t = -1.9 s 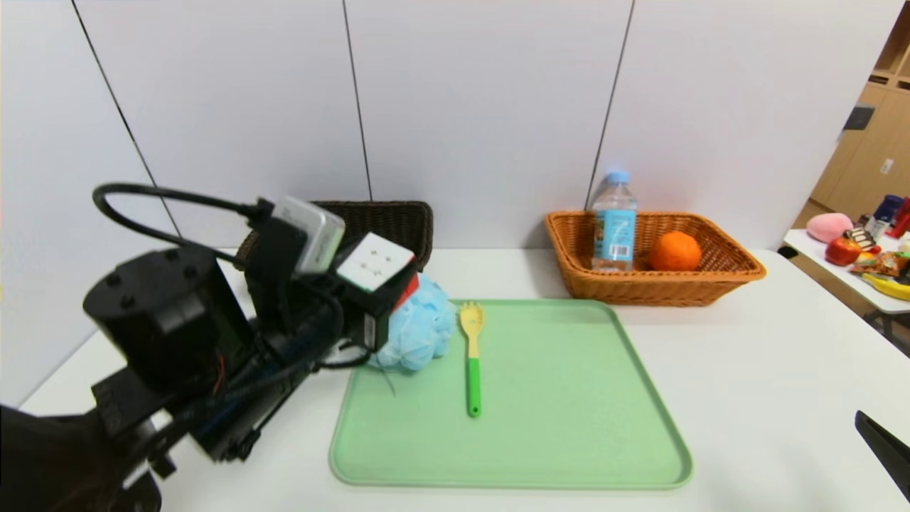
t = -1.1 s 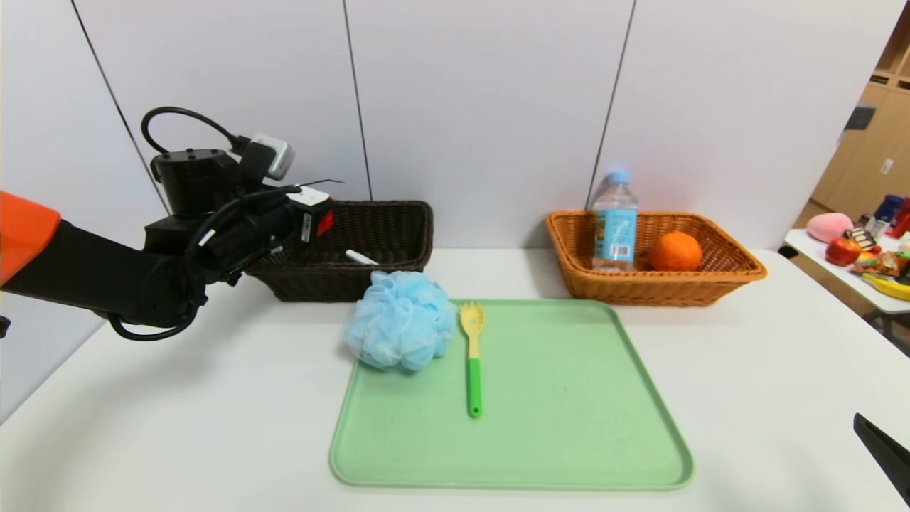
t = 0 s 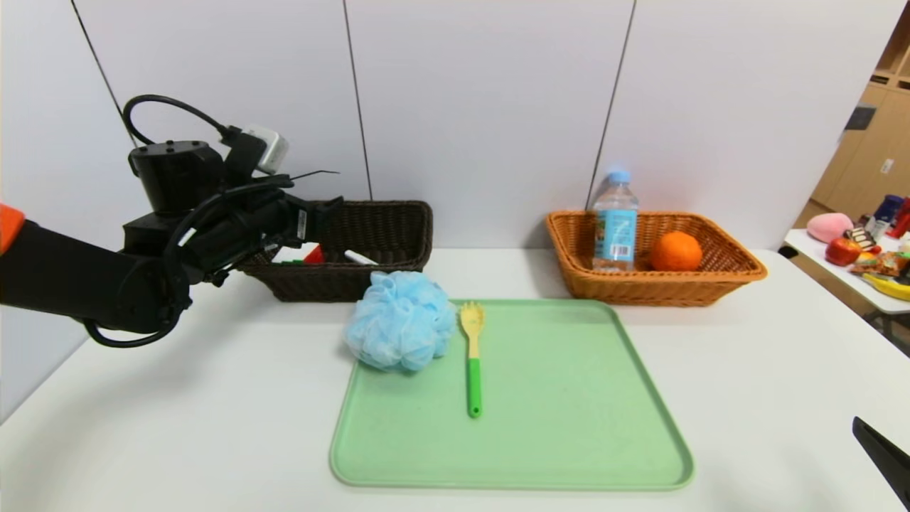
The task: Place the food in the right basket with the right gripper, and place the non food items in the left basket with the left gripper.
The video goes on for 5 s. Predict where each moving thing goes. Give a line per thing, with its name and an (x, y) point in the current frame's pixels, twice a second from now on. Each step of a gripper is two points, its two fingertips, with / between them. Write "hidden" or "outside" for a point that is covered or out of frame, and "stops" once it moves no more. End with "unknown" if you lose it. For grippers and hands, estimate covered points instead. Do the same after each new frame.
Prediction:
blue bath pouf: (401, 321) (401, 321) (402, 320) (402, 320) (402, 320) (406, 277) (409, 235) (406, 205) (377, 226) (353, 244) (350, 249)
robot's left gripper: (291, 184)/(340, 203) (315, 270)/(370, 295) (332, 284)/(389, 313) (354, 294)/(409, 323) (372, 310)/(394, 321) (382, 314)/(383, 314) (405, 263)/(407, 264) (373, 184)/(375, 185) (364, 206)/(366, 207) (338, 213)/(358, 221) (319, 170)/(362, 185)
robot's right gripper: (879, 428)/outside (879, 436)/outside (881, 435)/outside (879, 434)/outside (878, 434)/outside (878, 434)/outside (876, 439)/outside (878, 441)/outside (879, 440)/outside (877, 442)/outside (873, 447)/outside

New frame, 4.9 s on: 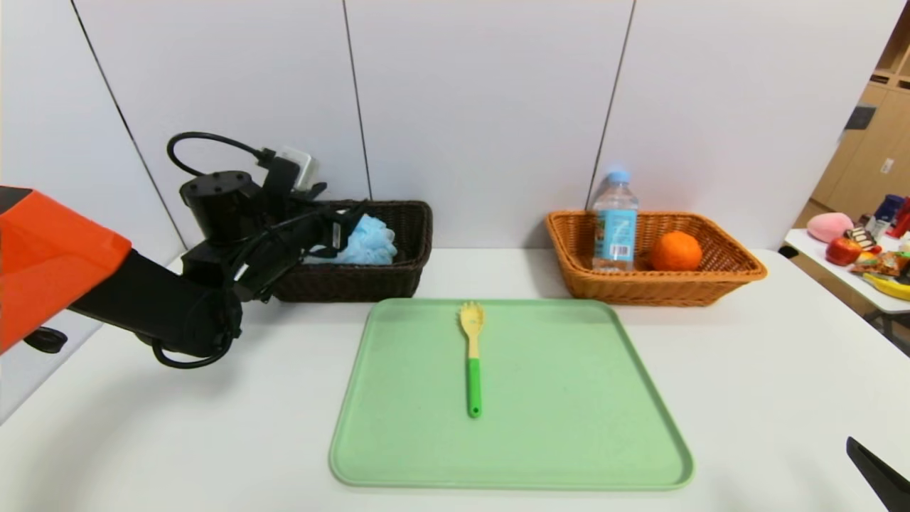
robot's left gripper: (326, 191)/(363, 205) (318, 190)/(370, 206) (371, 228)/(432, 254) (394, 284)/(466, 307) (432, 324)/(506, 330) (442, 352)/(507, 356) (432, 356)/(494, 360) (424, 355)/(486, 365) (423, 349)/(483, 364) (429, 357)/(472, 369) (447, 361)/(452, 362)
robot's right gripper: (872, 448)/outside (875, 443)/outside (879, 443)/outside (880, 445)/outside (884, 444)/outside (888, 444)/outside (885, 446)/outside (885, 446)/outside (886, 445)/outside stops

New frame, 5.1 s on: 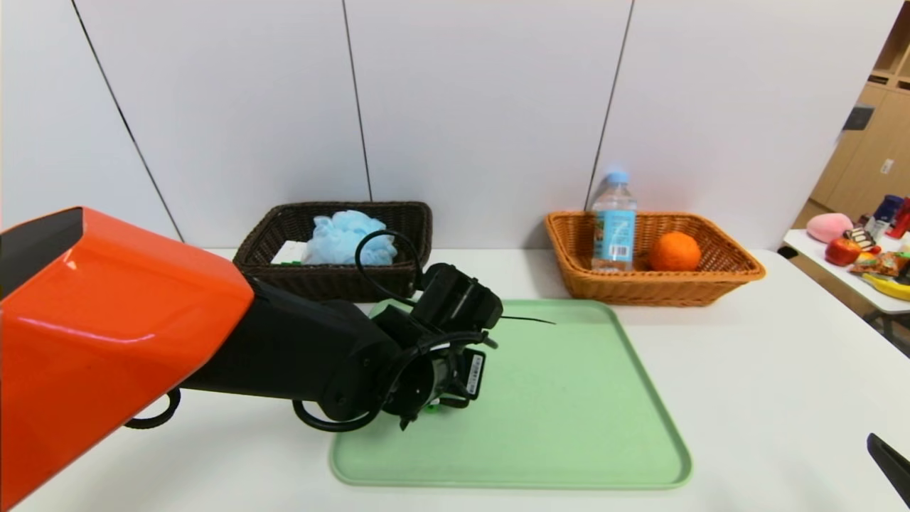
green-handled wooden fork: (452, 356) (447, 308) (372, 248) (298, 210) (297, 227) hidden (301, 246) stops
robot's left gripper: (446, 362)/(451, 363) (450, 326)/(455, 328) (374, 234)/(379, 235) (288, 212)/(292, 213) (296, 229)/(301, 229) (300, 244)/(304, 244) (284, 228)/(314, 231) (261, 173)/(311, 176) (174, 112)/(252, 117) (17, 186)/(129, 191) outside/(40, 391)
robot's right gripper: (892, 444)/outside (891, 449)/outside (897, 476)/outside (908, 470)/outside outside outside outside (908, 461)/outside outside (890, 298)/outside outside

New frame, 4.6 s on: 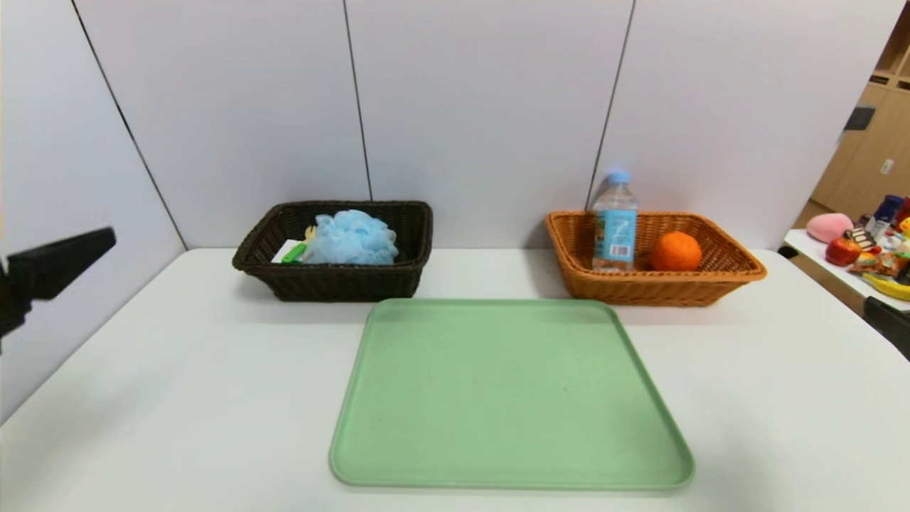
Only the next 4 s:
robot's left gripper: outside/(100, 230) outside/(38, 420) outside outside outside outside outside outside outside
robot's right gripper: (889, 304)/outside outside outside outside stops

